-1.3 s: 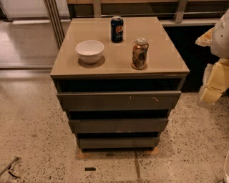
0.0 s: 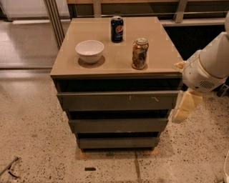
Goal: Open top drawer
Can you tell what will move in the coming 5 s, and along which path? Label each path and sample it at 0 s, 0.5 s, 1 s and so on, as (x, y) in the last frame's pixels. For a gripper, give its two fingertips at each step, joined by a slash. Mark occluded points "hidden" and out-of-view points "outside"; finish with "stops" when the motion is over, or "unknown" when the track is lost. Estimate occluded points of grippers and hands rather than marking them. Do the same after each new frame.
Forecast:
white gripper with yellow fingers: (175, 65)/(176, 121) (164, 76)/(165, 126) (156, 81)/(157, 125) (152, 81)/(153, 123) (153, 81)/(155, 125) (151, 82)/(155, 125) (151, 84)/(155, 125) (152, 86)/(156, 124) (151, 85)/(155, 122) (148, 85)/(152, 120) (146, 85)/(150, 120)

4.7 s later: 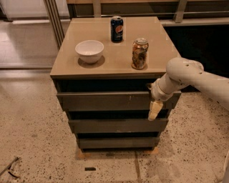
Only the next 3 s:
grey top drawer: (119, 97) (119, 97) (119, 98) (119, 98) (119, 98) (119, 102) (120, 107)
white gripper with yellow fingers: (146, 85)/(151, 119) (146, 85)/(150, 120) (145, 87)/(150, 121) (145, 88)/(153, 123) (147, 89)/(155, 126) (149, 95)/(159, 130) (152, 101)/(164, 133)

